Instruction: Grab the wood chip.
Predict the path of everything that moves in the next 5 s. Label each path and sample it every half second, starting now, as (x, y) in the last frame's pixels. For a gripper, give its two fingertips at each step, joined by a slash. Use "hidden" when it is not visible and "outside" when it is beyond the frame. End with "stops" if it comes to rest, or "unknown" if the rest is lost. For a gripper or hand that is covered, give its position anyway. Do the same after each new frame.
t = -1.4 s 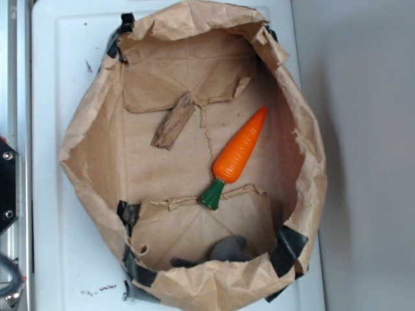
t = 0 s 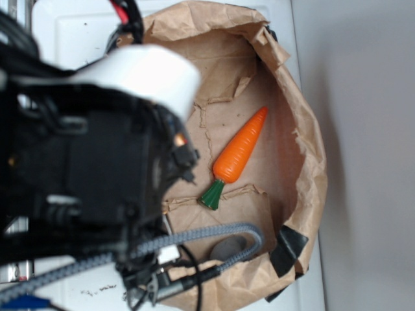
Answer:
orange toy carrot: (234, 156) (234, 156) (236, 156) (229, 147) (221, 139) (214, 130) (218, 125) (225, 120) (235, 117) (241, 123) (246, 122)
robot's right gripper: (128, 175)/(153, 270) (177, 144)/(198, 210) (195, 142)/(212, 198) (200, 129)/(219, 182) (196, 122)/(216, 175) (134, 111)/(160, 168) (137, 98)/(166, 151) (159, 92)/(190, 140) (179, 100)/(209, 147) (171, 115)/(199, 165) (157, 102)/(184, 152)

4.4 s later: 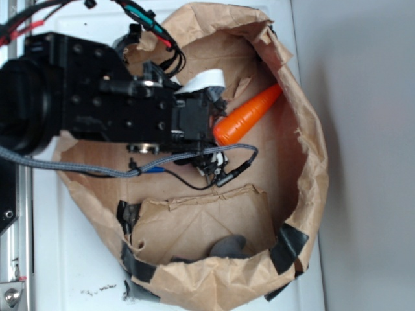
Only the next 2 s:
orange toy carrot: (240, 123) (245, 122) (254, 126) stops
robot's right gripper: (176, 113)/(204, 162) (156, 105)/(183, 156) (160, 103)/(188, 151) (181, 126)/(200, 159) (177, 131)/(193, 157)

